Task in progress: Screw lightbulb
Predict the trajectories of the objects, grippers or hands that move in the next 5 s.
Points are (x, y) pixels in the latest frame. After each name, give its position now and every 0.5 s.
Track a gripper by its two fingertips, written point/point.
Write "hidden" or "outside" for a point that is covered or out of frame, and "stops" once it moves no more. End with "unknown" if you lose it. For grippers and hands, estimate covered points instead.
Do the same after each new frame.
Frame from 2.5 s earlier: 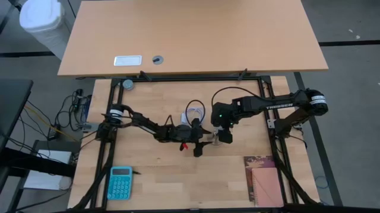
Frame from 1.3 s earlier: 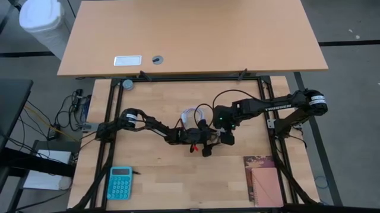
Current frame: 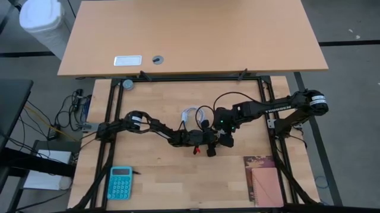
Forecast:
clear light bulb: (217, 139) (218, 142) (219, 145) (219, 147) (219, 150) (218, 151) (218, 150) (217, 148) hidden hidden hidden
robot's left gripper: (223, 132)/(224, 139) (223, 133)/(224, 140) (224, 137)/(225, 144) (225, 142)/(224, 149) (225, 145)/(224, 152) (225, 145)/(223, 152) (225, 143)/(224, 150) (225, 141)/(225, 148) (223, 136)/(225, 143) (220, 132)/(223, 138) (220, 132)/(223, 138)
robot's right gripper: (220, 140)/(221, 132) (221, 140)/(222, 131) (221, 142)/(219, 133) (223, 146)/(218, 137) (223, 149)/(218, 141) (223, 151)/(218, 143) (222, 150)/(218, 141) (221, 148)/(220, 139) (218, 145)/(221, 136) (215, 140)/(221, 133) (214, 141)/(220, 133)

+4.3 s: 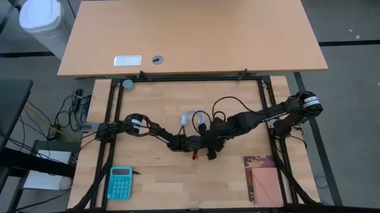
clear light bulb: hidden hidden hidden hidden hidden hidden (217, 143) (219, 146) (220, 148) (220, 150) (220, 151)
robot's left gripper: (221, 133)/(224, 139) (220, 132)/(223, 138) (220, 132)/(223, 139) (220, 133)/(222, 139) (219, 132)/(222, 138) (219, 132)/(222, 138) (221, 135)/(223, 141) (222, 138)/(224, 145) (224, 142)/(224, 149) (224, 146)/(224, 152) (224, 146)/(224, 153)
robot's right gripper: (216, 141)/(221, 134) (214, 140)/(220, 133) (214, 141)/(221, 132) (216, 141)/(222, 130) (218, 142)/(221, 130) (220, 143)/(219, 130) (222, 143)/(218, 130) (224, 145)/(217, 134) (225, 148)/(217, 138) stops

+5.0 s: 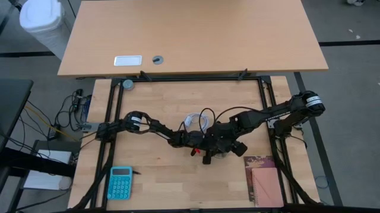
lamp socket with white cord: (199, 125) (199, 125) (198, 125) (198, 125) (198, 125) (198, 125) (198, 125) (196, 125) (194, 125) stops
robot's left gripper: (224, 146)/(224, 153) (224, 144)/(224, 151) (224, 142)/(224, 148) (224, 141)/(224, 148) (224, 141)/(224, 148) (224, 141)/(224, 148) (224, 140)/(224, 147) (223, 136)/(224, 142) (221, 132)/(223, 138) (218, 128)/(222, 134) (218, 128)/(221, 133)
robot's right gripper: (226, 149)/(218, 140) (225, 149)/(217, 139) (224, 148)/(217, 138) (224, 148)/(218, 138) (224, 148)/(218, 138) (224, 148)/(218, 139) (223, 148)/(218, 138) (221, 145)/(219, 135) (219, 142)/(219, 132) (215, 138)/(219, 129) (213, 140)/(217, 130)

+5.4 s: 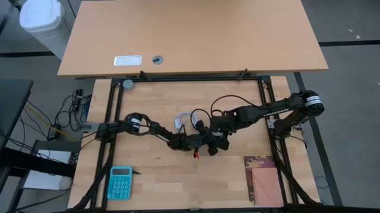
robot's left gripper: (218, 129)/(222, 134) (222, 135)/(224, 141) (224, 138)/(224, 145) (224, 141)/(223, 148) (222, 146)/(219, 152) stops
robot's right gripper: (216, 141)/(219, 129) (222, 144)/(219, 130) (224, 144)/(217, 133) (224, 147)/(215, 137) (222, 147)/(212, 138) stops

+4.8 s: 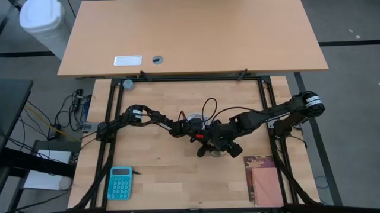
lamp socket with white cord: (198, 125) (198, 125) (198, 125) (198, 125) (197, 125) (194, 125) (192, 125) stops
robot's left gripper: (223, 144)/(220, 150) (223, 144)/(220, 150) (223, 144)/(221, 150) (224, 140)/(222, 146) (224, 136)/(223, 142) (223, 132)/(224, 138) (220, 127)/(223, 133) (218, 124)/(222, 130) (218, 122)/(222, 127) (218, 125)/(222, 130) (223, 130)/(224, 137)
robot's right gripper: (222, 149)/(214, 139) (221, 148)/(215, 140) (221, 148)/(215, 139) (221, 146)/(217, 137) (221, 143)/(218, 133) (221, 141)/(220, 131) (219, 138)/(220, 128) (215, 135)/(219, 126) (215, 137)/(219, 129) (219, 138)/(221, 126) (221, 140)/(219, 128)

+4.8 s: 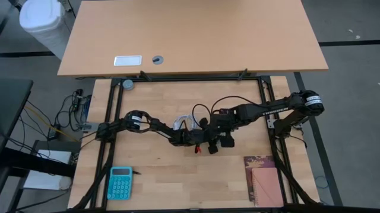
lamp socket with white cord: (189, 126) (193, 126) (196, 126) stops
robot's left gripper: (221, 129)/(224, 135) (224, 134)/(225, 141) (224, 140)/(223, 146) (223, 143)/(221, 149) stops
robot's right gripper: (220, 138)/(219, 126) (223, 141)/(217, 129) (224, 143)/(216, 133) (222, 147)/(213, 139) (222, 147)/(212, 139) (222, 147)/(213, 138) (221, 147)/(213, 138) stops

